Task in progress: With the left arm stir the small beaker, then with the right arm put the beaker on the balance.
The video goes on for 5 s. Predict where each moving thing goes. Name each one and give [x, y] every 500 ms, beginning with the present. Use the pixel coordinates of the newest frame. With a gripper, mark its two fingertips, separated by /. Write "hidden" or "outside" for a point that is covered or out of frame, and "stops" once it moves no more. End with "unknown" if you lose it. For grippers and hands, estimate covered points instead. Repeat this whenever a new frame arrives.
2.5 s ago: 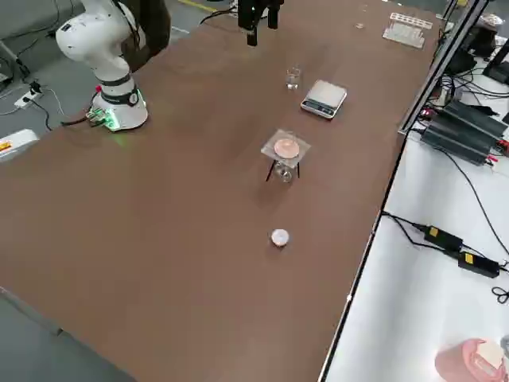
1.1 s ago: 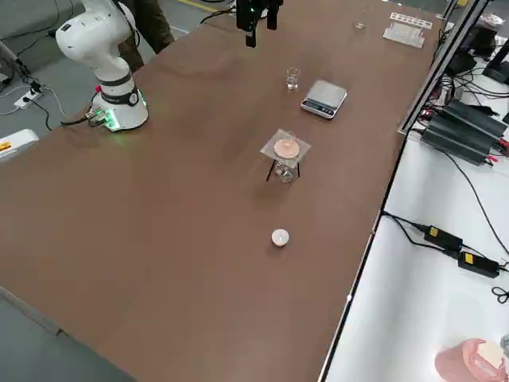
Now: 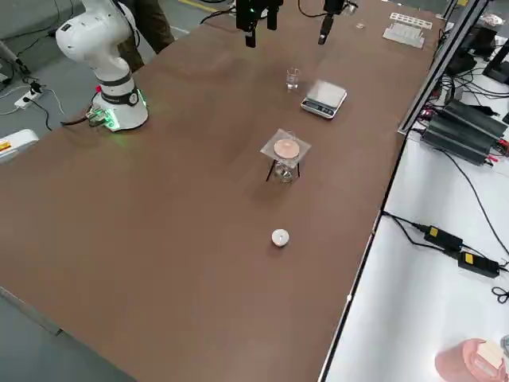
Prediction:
glass stirring rod: [320, 49] [312, 55] [304, 61] [297, 67] stops
robot's left gripper: [327, 35]/[328, 34] [315, 49]/[316, 49] [306, 53]/[308, 53] stops

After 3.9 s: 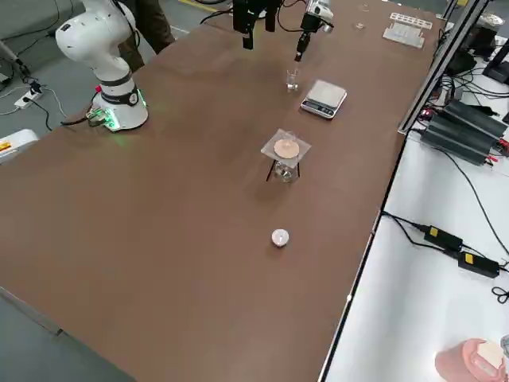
glass stirring rod: [295, 67] [295, 67] [296, 66] [296, 63] [296, 57] [295, 55] [295, 53] [294, 55] [294, 60] [293, 65] [295, 65]
robot's left gripper: [304, 54]/[304, 54] [303, 53]/[303, 53] [304, 53]/[304, 53] [304, 50]/[304, 50] [304, 43]/[304, 43] [304, 40]/[304, 40] [300, 40]/[300, 39] [303, 40]/[302, 39] [301, 47]/[300, 46] stops

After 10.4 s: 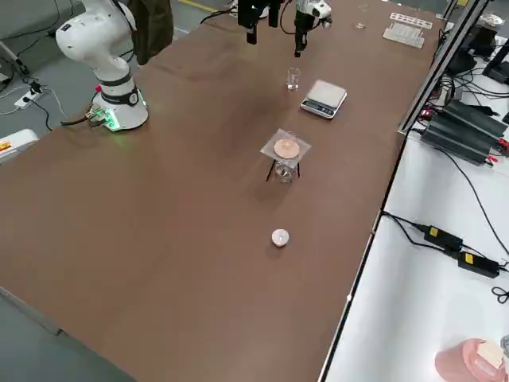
glass stirring rod: [297, 63] [299, 57] [301, 50] [302, 45] hidden hidden hidden hidden hidden hidden hidden
robot's left gripper: [304, 49]/[303, 48] [303, 44]/[303, 44] [304, 36]/[303, 35] [315, 23]/[314, 23] outside outside outside outside outside outside outside
robot's right gripper: [255, 41]/[274, 25] [255, 41]/[274, 25] [255, 41]/[273, 26] [255, 41]/[273, 26] [258, 44]/[270, 27] [275, 35]/[273, 15] [288, 34]/[278, 14] [312, 41]/[296, 24] [320, 43]/[304, 29] [313, 47]/[298, 32] [305, 51]/[288, 39]

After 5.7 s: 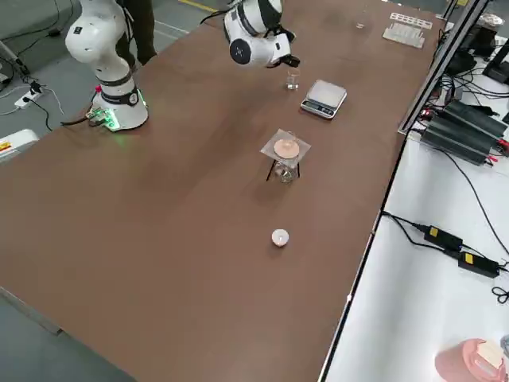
robot's right gripper: [295, 61]/[277, 50] [296, 70]/[279, 59] [300, 76]/[284, 65] [299, 82]/[285, 70] [294, 85]/[279, 73] [290, 85]/[276, 74] [293, 83]/[278, 72] [295, 84]/[281, 73] stops

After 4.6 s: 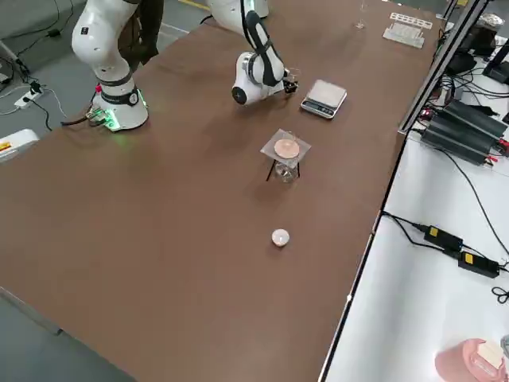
small glass beaker: [293, 78] [293, 78] [293, 78] [293, 78] [300, 76] [308, 75] [316, 73] [322, 77] [326, 82] stops
robot's right gripper: [295, 83]/[280, 73] [297, 82]/[283, 72] [298, 82]/[284, 72] [297, 80]/[289, 74] [304, 78]/[295, 71] [314, 70]/[305, 63] [324, 71]/[314, 64] [327, 82]/[318, 75] [330, 85]/[321, 78] [331, 86]/[321, 78] [332, 89]/[319, 77]

